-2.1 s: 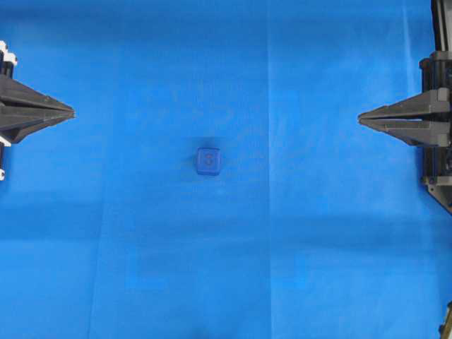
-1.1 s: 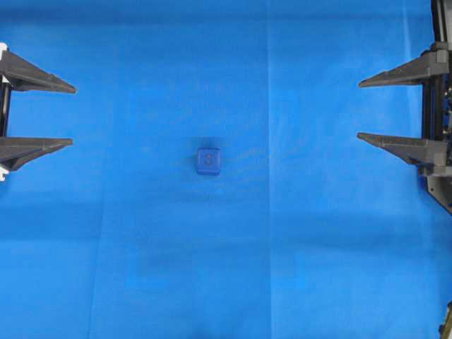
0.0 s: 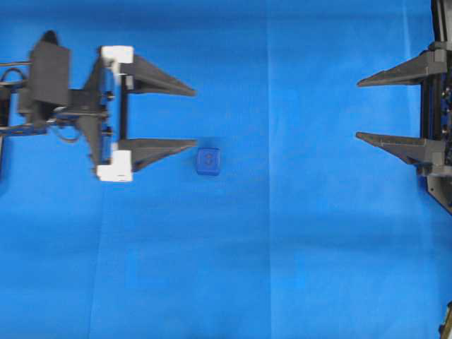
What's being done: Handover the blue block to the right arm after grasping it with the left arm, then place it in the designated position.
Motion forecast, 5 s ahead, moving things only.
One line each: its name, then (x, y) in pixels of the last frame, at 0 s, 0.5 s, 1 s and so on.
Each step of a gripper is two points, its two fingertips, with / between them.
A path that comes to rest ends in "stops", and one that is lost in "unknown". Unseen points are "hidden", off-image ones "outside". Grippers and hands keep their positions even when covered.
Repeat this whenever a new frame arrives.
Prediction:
robot's left gripper: (196, 86)/(195, 150) (234, 91)/(234, 152) (232, 113)/(233, 169) (217, 122)/(217, 176) (217, 121)/(217, 175) (217, 122)/(217, 175) (215, 130)/(216, 181) (213, 142)/(215, 188) (215, 149)/(216, 192) (217, 157)/(218, 182) (209, 157)/(210, 181)

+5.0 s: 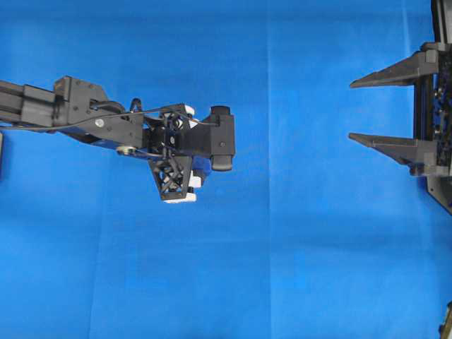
blue block: (201, 162) (198, 155) (196, 148) (196, 148) (196, 148) (191, 146) (196, 136) (198, 128) (197, 123) (197, 118) (198, 117)
robot's left gripper: (209, 157)/(210, 181) (206, 145)/(206, 173) (208, 139)/(207, 170) (208, 139)/(207, 170) (208, 138)/(207, 170) (205, 138)/(203, 169) (212, 129)/(211, 162) (213, 113)/(211, 148) (212, 110)/(211, 146) (212, 106)/(211, 142) (212, 105)/(211, 140)
robot's right gripper: (355, 143)/(354, 78) (355, 143)/(354, 78) (355, 143)/(354, 77) (355, 143)/(354, 77) (355, 143)/(354, 77) (356, 143)/(354, 77) (356, 142)/(354, 76) (358, 145)/(355, 77) (358, 144)/(355, 77) (356, 155)/(358, 84) (350, 156)/(361, 101)

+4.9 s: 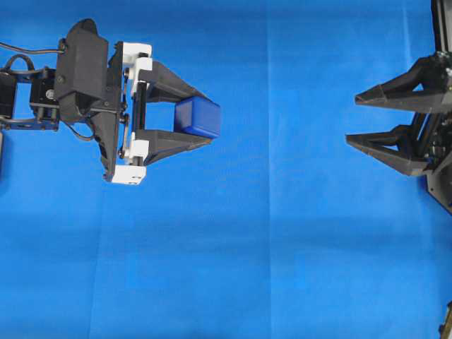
blue block: (198, 117) (198, 117) (198, 117) (198, 117) (198, 117) (198, 117) (197, 117) (195, 119) (193, 121) (192, 124) (192, 128)
robot's left gripper: (212, 104)/(211, 140) (212, 104)/(211, 140) (212, 104)/(211, 140) (212, 104)/(211, 139) (212, 104)/(211, 140) (212, 104)/(211, 140) (211, 104)/(211, 139) (207, 104)/(207, 139) (206, 105)/(205, 140) (206, 111)/(205, 147) (207, 111)/(203, 162)
robot's right gripper: (351, 157)/(361, 98) (348, 153)/(360, 103) (344, 153)/(354, 103) (344, 154)/(354, 104) (344, 155)/(354, 105) (310, 155)/(312, 106) (248, 157)/(240, 113) (195, 158)/(179, 116) (181, 154)/(167, 119) (180, 148)/(170, 127) (180, 153)/(169, 131)

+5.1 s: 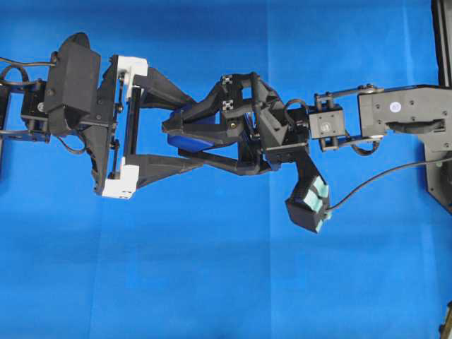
blue block: (191, 129) (206, 131) (249, 129) (291, 128) (302, 136) stops
robot's left gripper: (207, 107)/(203, 172) (204, 112)/(198, 177) (190, 114)/(182, 180) (188, 116)/(180, 182) (188, 116)/(180, 182) (188, 120)/(179, 186) stops
robot's right gripper: (180, 153)/(169, 132) (196, 156)/(186, 134) (272, 155)/(268, 132) (287, 154)/(283, 132) (288, 160)/(283, 126) stops

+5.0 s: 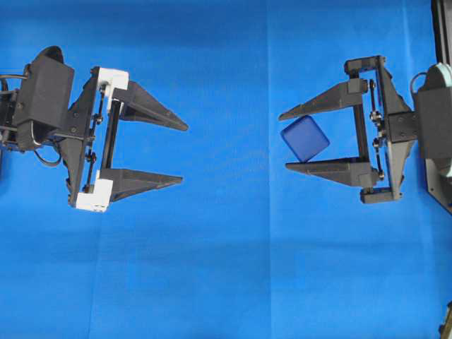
blue block: (304, 138) (298, 133) (273, 111) (262, 111) (263, 114) (265, 117) (272, 134) (272, 146) (254, 155) (233, 164) (220, 164)
robot's left gripper: (188, 122)/(179, 188) (188, 124)/(178, 190) (188, 124)/(178, 190) (188, 124)/(178, 190) (188, 124)/(178, 190) (188, 124)/(178, 190) (178, 122)/(167, 189) (178, 122)/(167, 189) (178, 117)/(169, 183) (178, 117)/(169, 182) (180, 112)/(172, 177)
robot's right gripper: (290, 161)/(285, 125) (286, 160)/(282, 124) (253, 132)/(252, 96) (241, 132)/(240, 95) (241, 132)/(239, 96) (246, 139)/(245, 104) (268, 159)/(266, 127) (252, 169)/(249, 139) (241, 175)/(238, 146) (214, 184)/(213, 158) (198, 182)/(197, 158)

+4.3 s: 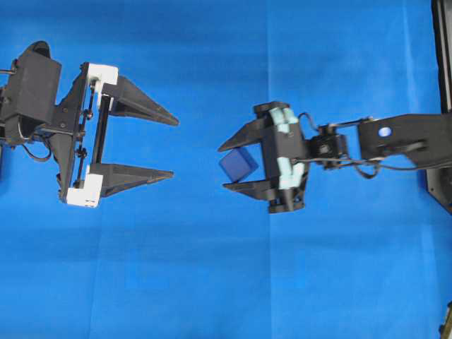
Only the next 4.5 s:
blue block: (238, 164) (225, 164) (212, 164) (207, 164) (207, 164) (206, 162) (210, 160) (213, 158) stops
robot's left gripper: (178, 117)/(169, 183) (180, 116)/(171, 181) (180, 107)/(174, 172) stops
robot's right gripper: (223, 184)/(221, 157) (204, 182)/(203, 157) (192, 183)/(192, 159) (192, 183)/(191, 159) (194, 182)/(193, 159) (188, 191)/(189, 146) (199, 180)/(200, 134) (240, 162)/(240, 107) (277, 153)/(276, 94) (278, 153)/(276, 94)

